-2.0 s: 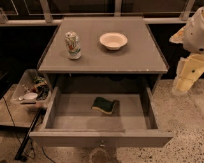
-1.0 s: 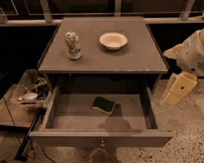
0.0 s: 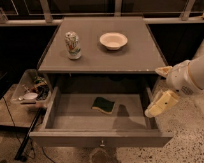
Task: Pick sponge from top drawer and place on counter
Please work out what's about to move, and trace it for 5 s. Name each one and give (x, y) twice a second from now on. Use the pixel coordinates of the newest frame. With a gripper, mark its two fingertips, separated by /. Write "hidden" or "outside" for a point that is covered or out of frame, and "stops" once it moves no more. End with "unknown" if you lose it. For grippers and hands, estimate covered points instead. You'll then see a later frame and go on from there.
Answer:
robot gripper: (156, 70)/(147, 115) (150, 69)/(140, 112) (146, 68)/(135, 113) (131, 77)/(122, 122) (121, 84)/(113, 129) (115, 83)/(106, 125) (113, 83)/(104, 123) (111, 83)/(102, 122) (109, 85)/(101, 121) (108, 86)/(99, 120) (108, 87)/(98, 120)

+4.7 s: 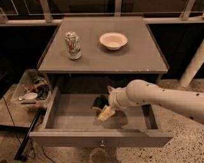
green and yellow sponge: (103, 105) (103, 105) (103, 105) (103, 105) (102, 107) (102, 107) (102, 107) (110, 105) (117, 103) (124, 94) (130, 78)
robot gripper: (108, 86)/(98, 120) (108, 88)/(98, 121) (109, 90)/(97, 122) (107, 93)/(98, 120) (104, 98)/(98, 115) (104, 99)/(98, 114) (104, 98)/(98, 112) (111, 96)/(106, 111) (117, 95)/(113, 109) (123, 85)/(120, 101) (128, 68)/(125, 85)

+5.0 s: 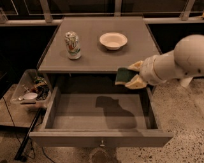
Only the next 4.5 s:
green and yellow sponge: (130, 78) (134, 62) (132, 55) (132, 48) (137, 47) (139, 48) (138, 50) (138, 50) (138, 51) (137, 52)
robot gripper: (128, 68)/(125, 85) (132, 52)/(130, 69) (131, 45)/(128, 62) (132, 39)/(129, 55) (137, 39)/(133, 54) (139, 40)/(135, 53) (138, 43)/(135, 56) (138, 43)/(135, 56) (138, 43)/(134, 57) (138, 44)/(134, 59)

